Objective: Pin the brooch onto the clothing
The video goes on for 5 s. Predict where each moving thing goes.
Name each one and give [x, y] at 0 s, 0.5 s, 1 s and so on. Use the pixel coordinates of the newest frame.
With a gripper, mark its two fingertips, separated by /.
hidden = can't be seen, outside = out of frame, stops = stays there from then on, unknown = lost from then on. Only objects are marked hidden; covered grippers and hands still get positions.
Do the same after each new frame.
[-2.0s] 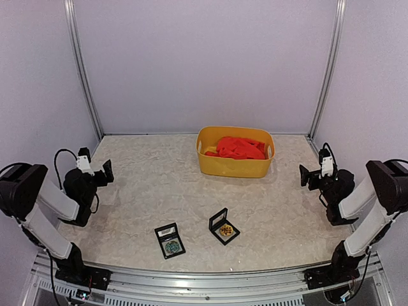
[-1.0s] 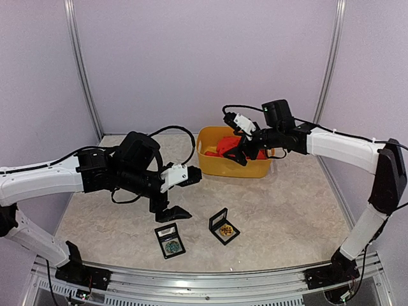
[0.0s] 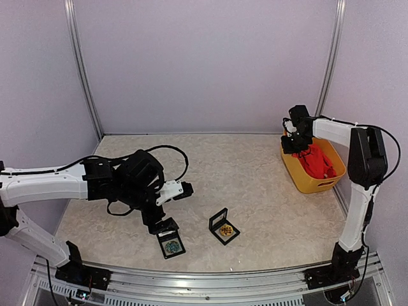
black case with teal brooch: [170, 240] [170, 240] [170, 240] [170, 240] [170, 240] [168, 234] [165, 214] [148, 193] [125, 182] [108, 177] [97, 177]
black case with orange brooch: [224, 227] [224, 227] [224, 227] [223, 227] [220, 225] [220, 215] [224, 186] [235, 164] [244, 151] [247, 146] [249, 145]
robot's left gripper: [170, 202]/[177, 229] [165, 218]/[170, 238] [164, 224]/[167, 239] [164, 226]/[167, 236] [165, 228]/[166, 233] [162, 225]/[163, 227] [157, 203]/[158, 205] [139, 180]/[140, 181] [116, 175]/[118, 175] [97, 171]/[98, 172] [87, 171]/[89, 171]
robot's right gripper: [285, 151]/[286, 151] [248, 159]/[263, 144] [236, 220]/[228, 194] [223, 217]/[219, 206] [222, 215]/[220, 212] [221, 211]/[220, 209] [229, 176]/[229, 174] [243, 154]/[243, 152] [250, 146]/[251, 145] [255, 141]/[256, 140] [256, 140]/[257, 139]

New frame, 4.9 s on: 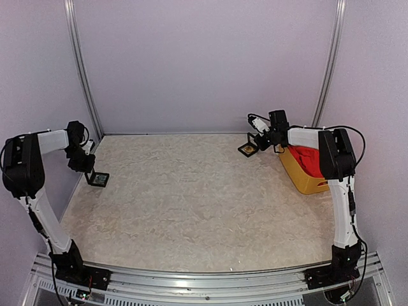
red T-shirt: [312, 160] [312, 160] [312, 160] [312, 160] [312, 160] [312, 160] [313, 161] [311, 60] [206, 173] [197, 198] [203, 208]
robot's left gripper: [88, 171]/[90, 172] [83, 173]/[85, 173] [73, 160]/[87, 161] [87, 134]/[109, 139] [98, 139]/[120, 139] [84, 140]/[107, 135] [90, 141]/[113, 138] [103, 141]/[124, 142] [104, 141]/[125, 144] [120, 145]/[135, 152] [158, 174]/[168, 181]
robot's right gripper: [256, 141]/[257, 140] [259, 137]/[260, 136] [255, 137]/[267, 128] [276, 104]/[293, 98] [305, 163]/[323, 162] [304, 152]/[322, 153] [303, 158]/[303, 158] [321, 45]/[321, 45] [209, 109]/[209, 109] [205, 145]/[206, 145] [225, 153]/[235, 149]

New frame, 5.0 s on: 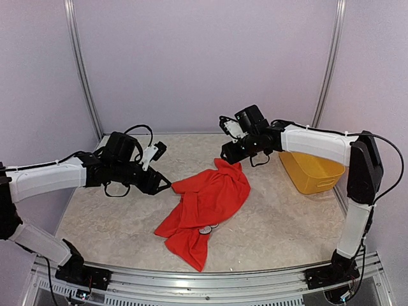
red T-shirt: [204, 208] [205, 209] [202, 196] [195, 163] [190, 138] [187, 121] [196, 149] [205, 191] [204, 196] stops
robot's left gripper: [159, 178]/[170, 184] [158, 219]/[172, 224] [166, 225]/[167, 225] [141, 131]/[141, 131] [128, 101]/[129, 101] [134, 83]/[135, 83] [149, 128]/[149, 129] [150, 172]/[151, 172] [147, 177]/[148, 178] [145, 175]/[146, 175] [140, 175]/[140, 175]
robot's right gripper: [221, 157]/[231, 152] [189, 204]/[197, 199] [188, 187]/[188, 187] [210, 94]/[210, 94] [222, 76]/[222, 76] [214, 66]/[214, 66] [214, 104]/[214, 104] [193, 170]/[198, 165] [221, 180]/[231, 174] [226, 221]/[236, 219] [227, 215]/[227, 215]

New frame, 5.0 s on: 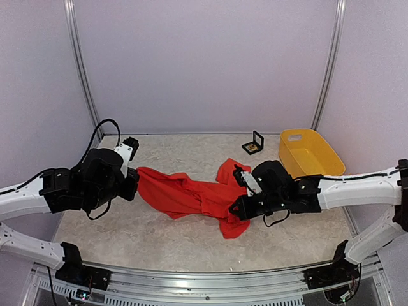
red T-shirt: [200, 196] [193, 162] [183, 123] [177, 89] [193, 143] [198, 197] [197, 202] [193, 209] [192, 215] stops
robot's left gripper: [135, 172]/[136, 172] [79, 98]/[80, 98] [89, 76]/[90, 76] [87, 44]/[88, 44] [120, 161]/[120, 161] [144, 200]/[144, 200] [147, 258]/[147, 258] [138, 276]/[138, 276] [160, 268]/[173, 280] [133, 208]/[145, 209] [134, 212]/[145, 212]
robot's right gripper: [230, 209]/[230, 209] [287, 101]/[287, 101] [268, 62]/[268, 62] [260, 22]/[260, 22] [254, 148]/[254, 148] [267, 200]/[267, 200] [279, 217]/[279, 217] [288, 218]/[288, 218] [288, 187]/[293, 187] [263, 250]/[273, 244] [265, 248]/[265, 248]

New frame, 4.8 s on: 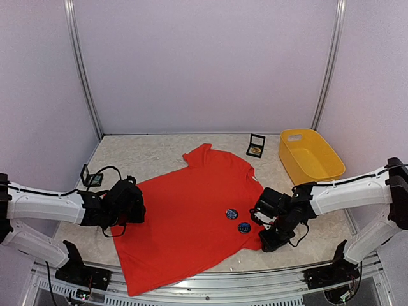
robot's left gripper: [134, 209]/[145, 209] [131, 209]/[142, 209] [129, 208]/[141, 208] [126, 207]/[138, 207] [121, 207]/[133, 206] [123, 192]/[135, 191] [122, 183]/[139, 182] [124, 162]/[144, 164] [130, 166]/[149, 169] [131, 169]/[149, 173] [131, 170]/[150, 174]
robot's right gripper: [263, 250]/[267, 248] [259, 241]/[259, 241] [250, 244]/[261, 236] [249, 188]/[249, 188] [248, 171]/[248, 171] [241, 161]/[241, 161] [244, 151]/[250, 148] [249, 147]/[257, 141] [248, 148]/[260, 144] [246, 152]/[257, 148] [247, 153]/[258, 148]

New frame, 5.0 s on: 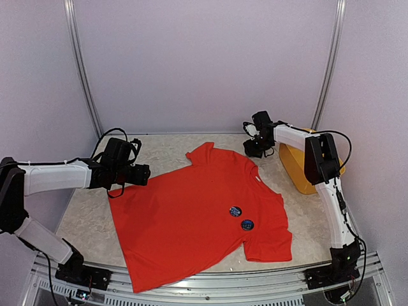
robot's left gripper: [131, 170]/[150, 174] [132, 171]/[150, 175] [133, 173]/[151, 176] [133, 175]/[151, 179] [134, 176]/[152, 180] [135, 177]/[152, 181] [135, 178]/[152, 182] [136, 180]/[153, 184] [137, 180]/[154, 185] stops
robot's right gripper: [247, 153]/[258, 148] [251, 150]/[263, 146] [246, 153]/[255, 150] [248, 159]/[257, 154] [252, 157]/[262, 152] [251, 159]/[256, 156] [254, 161]/[258, 159] [253, 161]/[261, 155] [252, 164]/[258, 159] stops

